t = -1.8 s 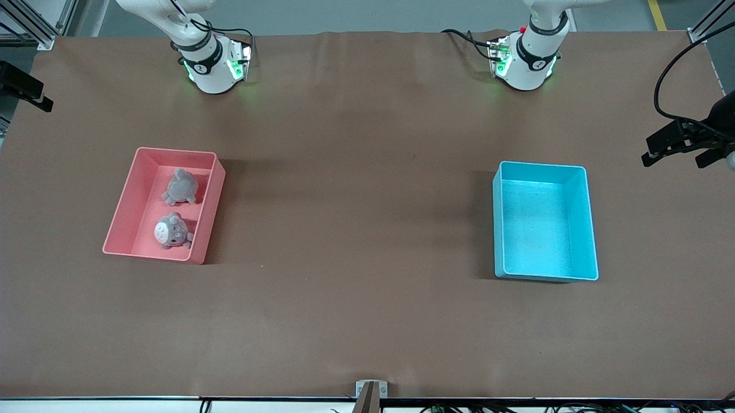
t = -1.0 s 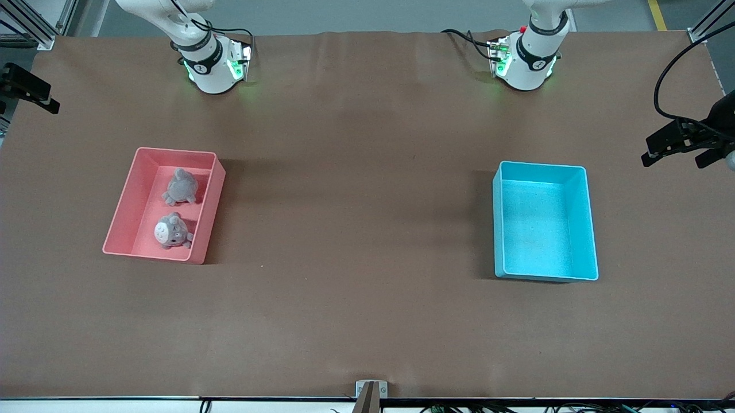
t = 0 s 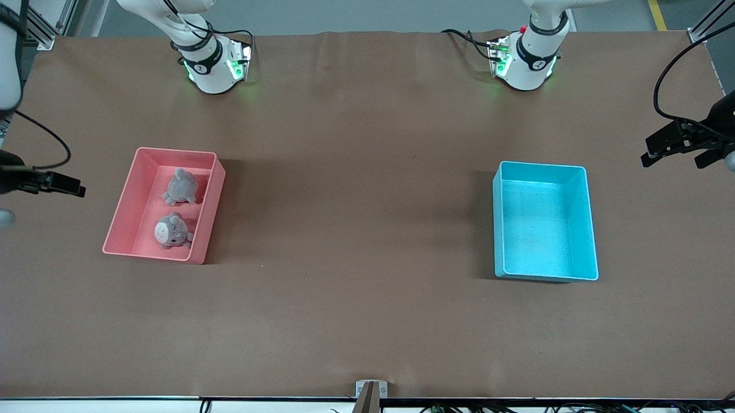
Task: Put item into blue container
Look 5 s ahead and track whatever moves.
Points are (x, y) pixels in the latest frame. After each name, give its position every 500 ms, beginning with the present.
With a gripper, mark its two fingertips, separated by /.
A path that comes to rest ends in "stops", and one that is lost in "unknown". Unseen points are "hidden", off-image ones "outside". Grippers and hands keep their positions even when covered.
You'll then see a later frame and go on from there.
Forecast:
gray plush toy: (180, 187) (180, 187) (180, 187) (180, 187) (180, 187) (180, 186) (164, 186) (163, 186) (194, 190) (252, 197) (310, 204)
robot's left gripper: (645, 163)/(695, 164) (645, 163)/(694, 164) (645, 163)/(694, 164) (644, 163)/(694, 164) (644, 163)/(694, 164) (644, 163)/(694, 164) (644, 163)/(694, 164) (641, 166)/(690, 167) (637, 168)/(686, 170) (623, 175)/(669, 177) (615, 179)/(660, 181)
robot's right gripper: (40, 189)/(82, 192) (81, 194)/(115, 200) (127, 188)/(155, 195) (156, 178)/(183, 187) (168, 178)/(194, 187) (177, 178)/(195, 184) (172, 181)/(179, 183) (151, 182)/(158, 185) (208, 184)/(214, 189) (280, 194)/(284, 200) (324, 202)/(327, 209)

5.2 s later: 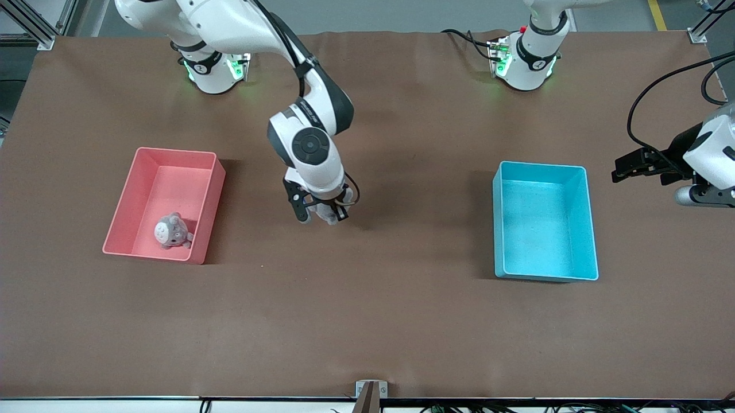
gray plush toy: (334, 206) (347, 220) (346, 224) (343, 227) stops
robot's left gripper: (615, 179)/(660, 181) (614, 178)/(659, 181) (613, 178)/(657, 181) (597, 177)/(640, 181) (516, 203)/(554, 202) (415, 223)/(450, 221) (362, 231)/(394, 227) (346, 228)/(377, 226) (335, 228)/(364, 226) (332, 231)/(359, 229) (330, 227)/(353, 226)
robot's right gripper: (336, 204)/(339, 211) (352, 218)/(355, 225) (352, 213)/(359, 232) (313, 199)/(328, 228) (206, 195)/(232, 220) (124, 197)/(151, 214) (111, 217)/(139, 230) (145, 226)/(174, 236) (157, 222)/(184, 231) (160, 219)/(187, 228) (162, 218)/(189, 228)

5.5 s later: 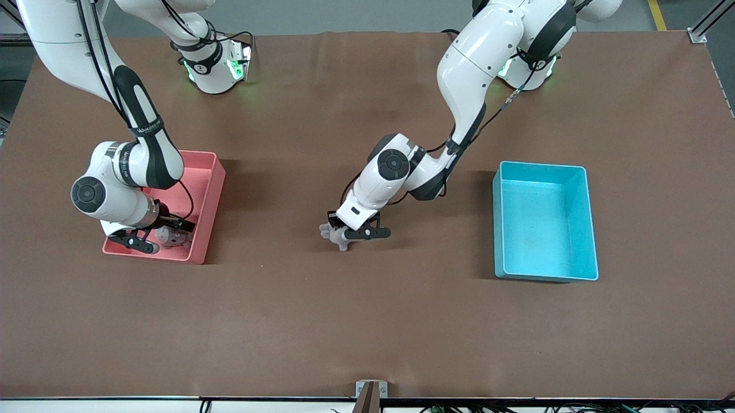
gray plush toy: (339, 232) (348, 224) (413, 209) (508, 210) (544, 220) (549, 224) stops
gray and white plush toy: (173, 233) (173, 236) (170, 239) (165, 241) (156, 244) (149, 246) (163, 245) (228, 242) (297, 244) (338, 247) (343, 253)
robot's left gripper: (336, 229)/(346, 229) (344, 219)/(351, 219) (419, 204)/(427, 204) (514, 208)/(522, 209) (551, 219)/(558, 221) (549, 227)/(557, 229) (539, 228)/(562, 232) (545, 218)/(580, 224) (493, 202)/(530, 202) (447, 209)/(481, 207) (435, 217)/(469, 216)
robot's right gripper: (163, 218)/(190, 227) (170, 220)/(186, 226) (174, 221)/(184, 225) (173, 224)/(174, 224) (161, 226)/(161, 226) (154, 227)/(155, 227) (167, 226)/(167, 226) (241, 220)/(241, 220) (317, 228)/(317, 229) (354, 234)/(354, 234) (355, 229)/(359, 237)

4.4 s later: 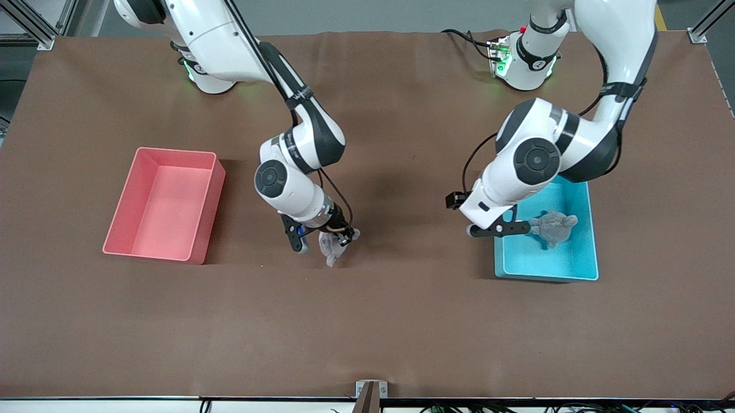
gray and white plush toy: (336, 245) (343, 253) (343, 254) (343, 254) (343, 254) (343, 254) (343, 254) (341, 254) (338, 255) (342, 250) (397, 228)
robot's left gripper: (454, 207)/(489, 204) (436, 215)/(469, 214) (430, 222)/(463, 221) (408, 235)/(441, 233) (375, 251)/(406, 249) (332, 244)/(362, 244) (327, 249)/(357, 251) (329, 251)/(355, 253) (332, 251)/(345, 252) (334, 249)/(342, 250) (387, 219)/(398, 220)
robot's right gripper: (351, 233)/(351, 233) (355, 232)/(357, 236) (357, 223)/(367, 245) (306, 225)/(326, 249) (203, 239)/(233, 254) (101, 245)/(136, 248) (63, 225)/(102, 229) (59, 225)/(99, 229) (66, 216)/(105, 220) (55, 207)/(96, 211) (43, 201)/(87, 203)

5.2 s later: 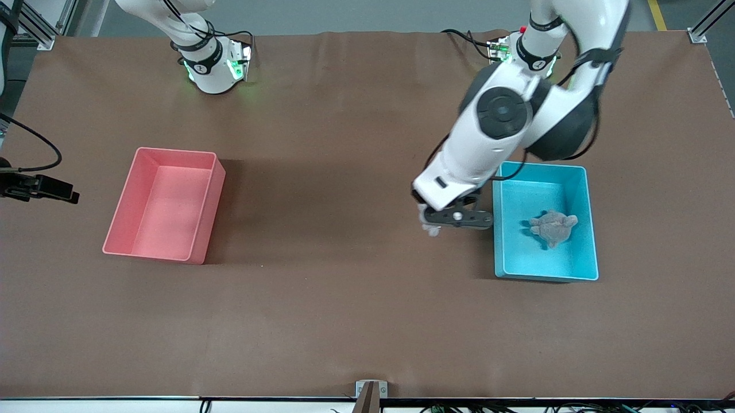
gray and white plush toy: (432, 216) (497, 195) (533, 209) (536, 224) (529, 232) (522, 232) stops
robot's left gripper: (429, 206)/(440, 207) (496, 186)/(505, 187) (536, 201)/(546, 203) (533, 216)/(544, 218) (524, 224)/(537, 227) (522, 223)/(553, 229) (548, 196)/(587, 203) (591, 162)/(636, 165) (609, 155)/(658, 155) (622, 154)/(674, 156) (633, 152)/(683, 154)
robot's right gripper: (31, 197)/(75, 199) (25, 195)/(70, 196) (26, 195)/(70, 195) (30, 195)/(74, 195) (31, 185)/(75, 184) (26, 157)/(71, 156) (22, 134)/(68, 132) (21, 121)/(70, 118) (15, 106)/(64, 102) stops

